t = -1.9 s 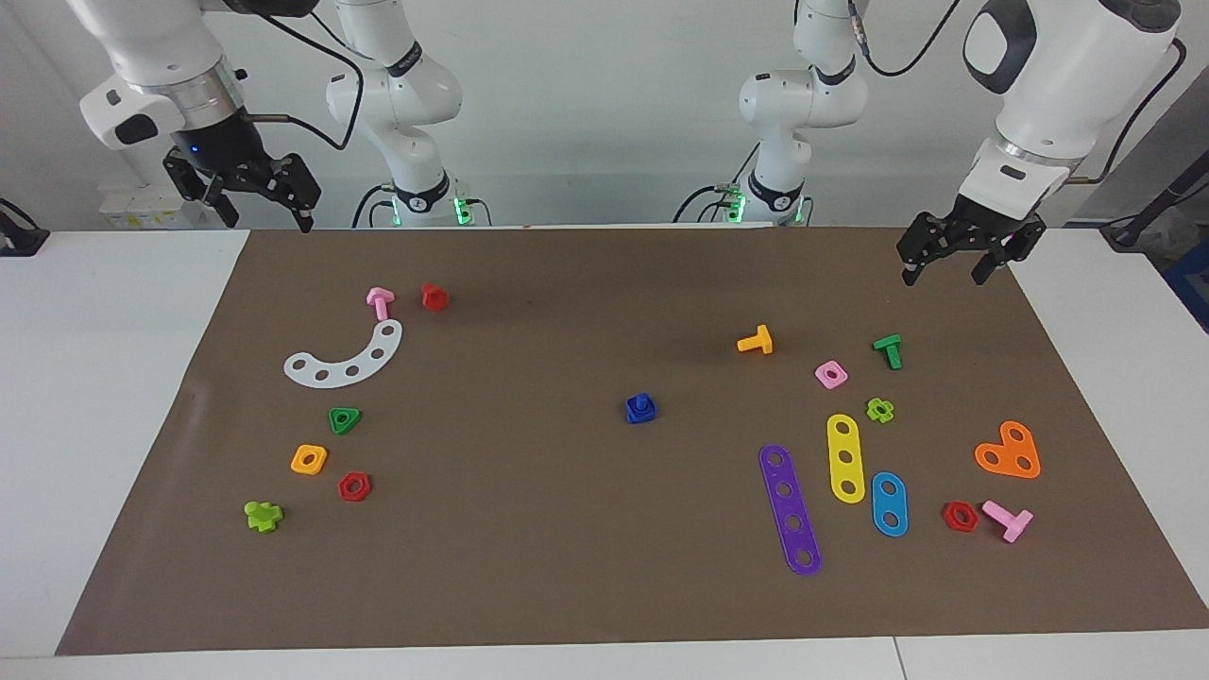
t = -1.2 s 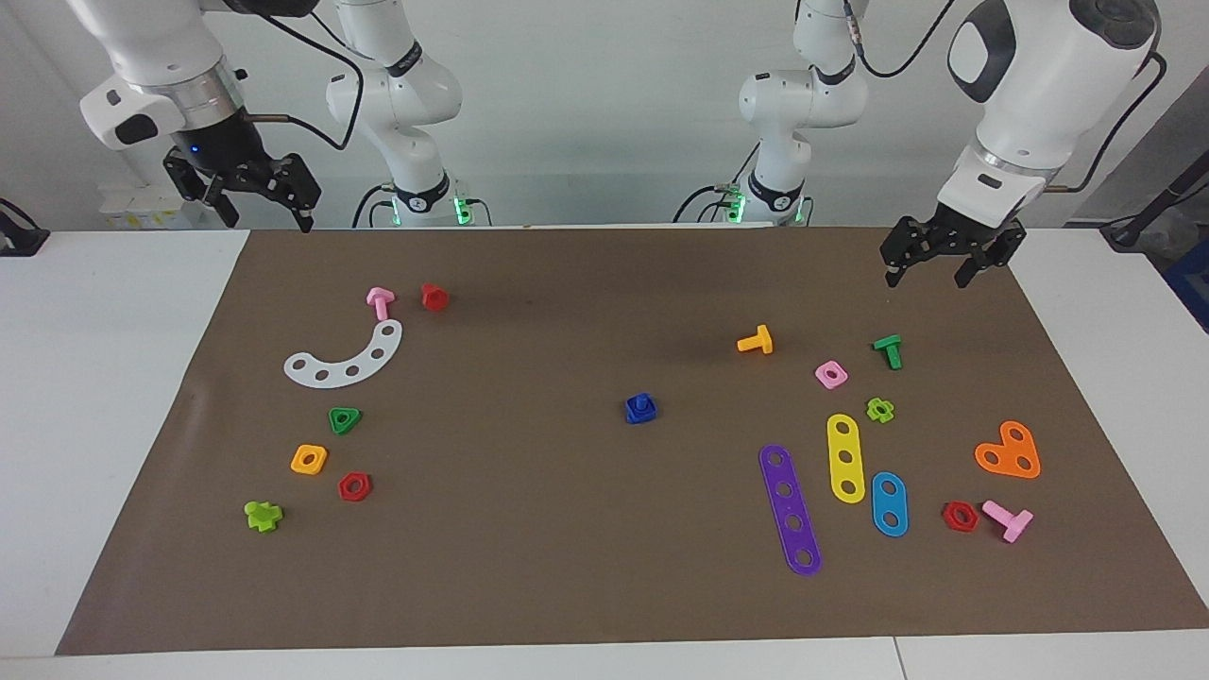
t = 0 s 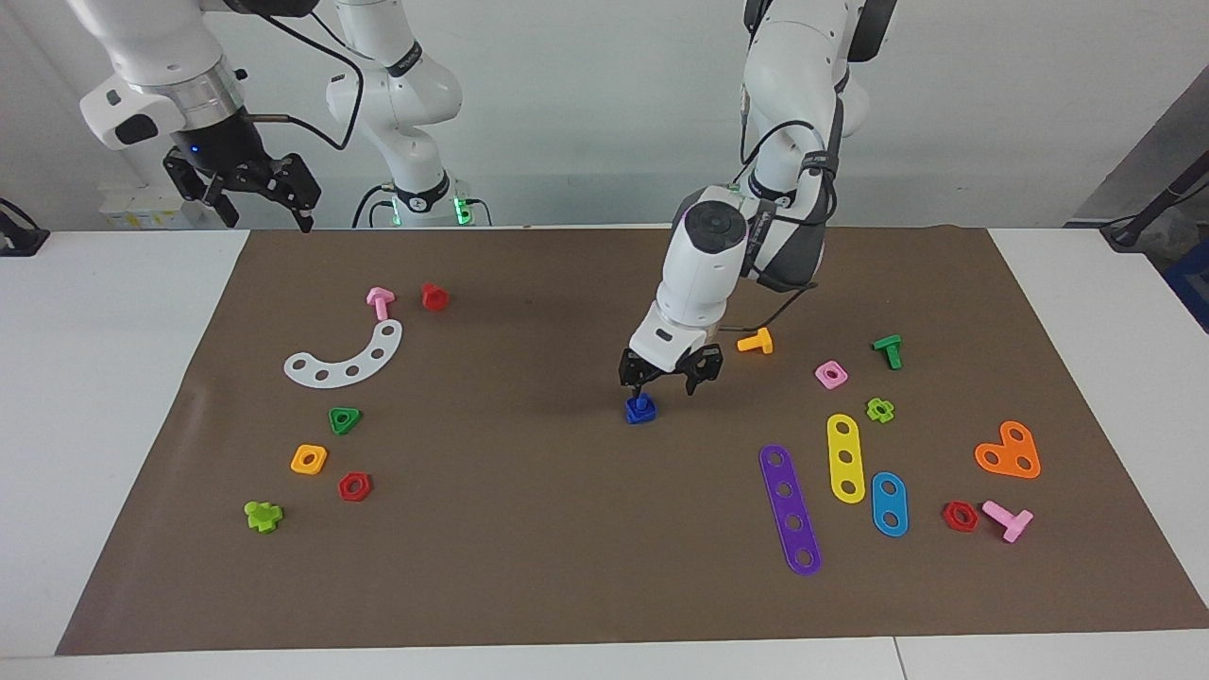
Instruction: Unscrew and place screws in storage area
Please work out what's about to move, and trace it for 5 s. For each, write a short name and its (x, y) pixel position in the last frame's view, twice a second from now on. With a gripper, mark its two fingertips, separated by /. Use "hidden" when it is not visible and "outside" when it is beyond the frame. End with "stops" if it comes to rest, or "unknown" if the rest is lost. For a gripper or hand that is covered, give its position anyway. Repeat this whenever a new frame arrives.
blue square nut: (640, 404) (640, 404) (640, 404) (642, 404) (644, 403) (650, 400) (710, 410) (768, 395) stops
left gripper: (232, 227)/(308, 232) (232, 227)/(308, 232) (232, 227)/(308, 232) (232, 227)/(308, 232) (232, 227)/(308, 232) (232, 227)/(308, 232) (232, 227)/(308, 232) (232, 227)/(308, 232) (253, 242)/(330, 244) (476, 322)/(546, 327) (584, 389)/(644, 391)
right gripper: (635, 395)/(689, 393) (627, 406)/(676, 404) (624, 411)/(667, 410) (627, 409)/(663, 409) (629, 407)/(661, 407) (635, 404)/(668, 402) (695, 412)/(723, 410) (757, 399)/(782, 397) (756, 400)/(784, 400) (818, 400)/(871, 395) (925, 365)/(986, 362)

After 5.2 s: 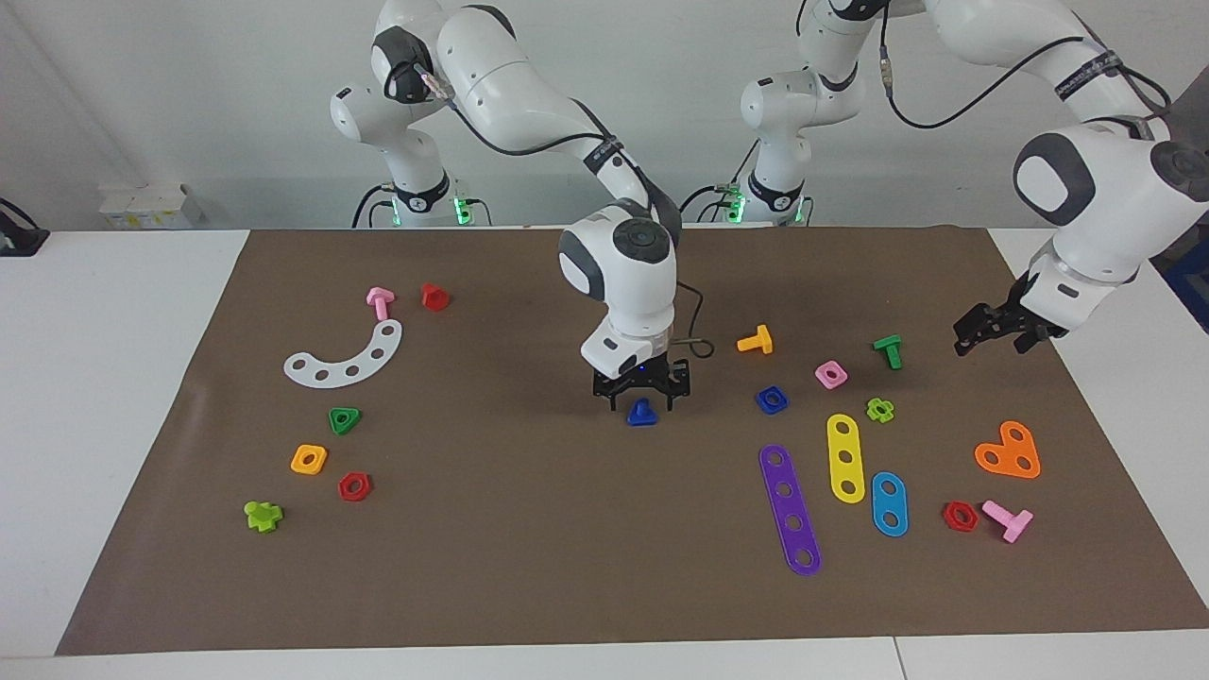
blue triangular-head screw: (642, 412) (642, 412) (642, 412) (637, 417) (515, 419) (384, 414) (393, 417) stops
left gripper: (614, 410)/(671, 410) (627, 410)/(661, 410) (632, 408)/(654, 408) (629, 412)/(646, 412) (505, 414)/(522, 413) (372, 410)/(390, 406) (378, 413)/(398, 410) (327, 399)/(389, 399) (243, 290)/(314, 293) (227, 233)/(301, 238) (236, 234)/(311, 238)
right gripper: (960, 353)/(1022, 351) (943, 291)/(1011, 291) (900, 293)/(970, 293) (901, 293)/(969, 293) (907, 291)/(975, 290) (921, 287)/(989, 285) (936, 293)/(1002, 287) stops

